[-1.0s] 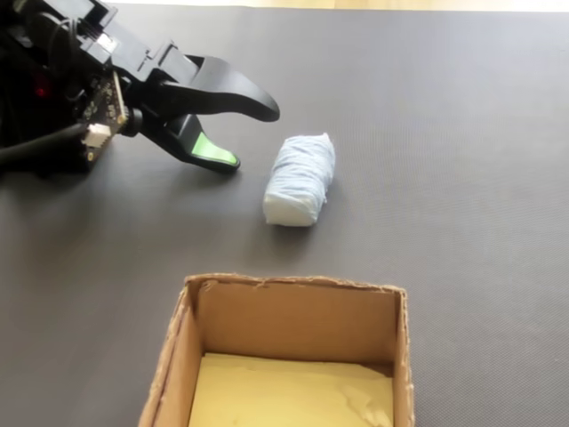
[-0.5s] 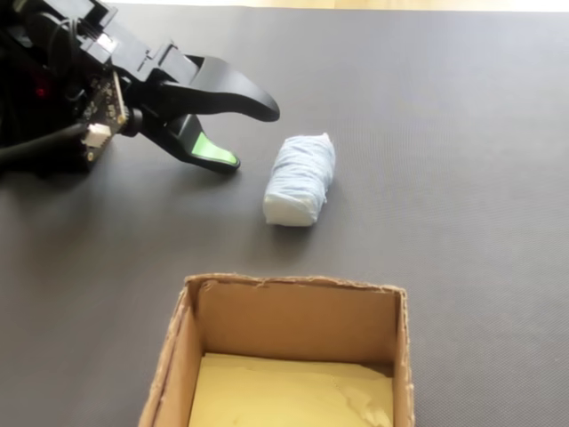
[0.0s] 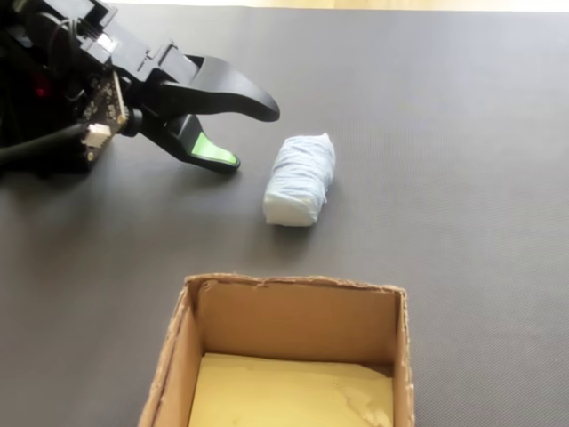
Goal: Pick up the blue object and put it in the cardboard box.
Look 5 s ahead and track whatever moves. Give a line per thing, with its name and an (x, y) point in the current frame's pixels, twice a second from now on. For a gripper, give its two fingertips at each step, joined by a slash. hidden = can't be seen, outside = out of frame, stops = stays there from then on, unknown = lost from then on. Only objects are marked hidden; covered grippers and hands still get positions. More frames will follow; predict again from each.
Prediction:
light blue yarn-wrapped block: (300, 180) (300, 180) (300, 180) (300, 180) (300, 180) (303, 181) (309, 181) (317, 180) (286, 148) (268, 119) (282, 234)
black robot gripper: (236, 165)/(276, 116) (236, 165)/(276, 116) (236, 165)/(276, 116) (237, 165)/(275, 124) (248, 158)/(295, 124) (260, 170)/(320, 152) (276, 180)/(336, 166) (293, 184)/(346, 167) (263, 158)/(311, 132) (246, 141)/(290, 102) (268, 245)/(307, 226)

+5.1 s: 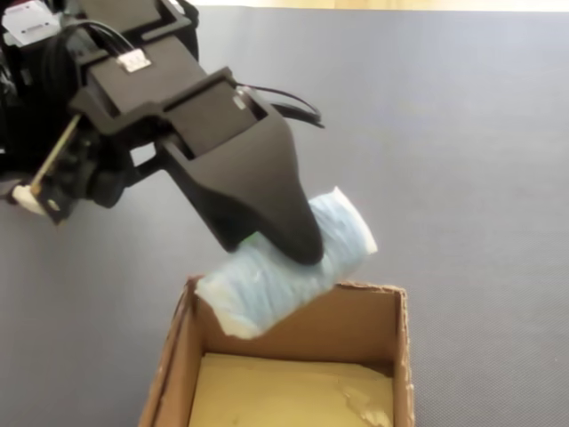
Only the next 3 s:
light blue yarn-wrapped block: (286, 264) (296, 383) (315, 420) (318, 413) stops
black robot gripper: (274, 271)/(312, 259) (273, 317)/(292, 308) (282, 249)/(302, 220) (294, 145)/(326, 92) (250, 154)/(289, 108) (238, 161)/(276, 117) (238, 161)/(276, 117)

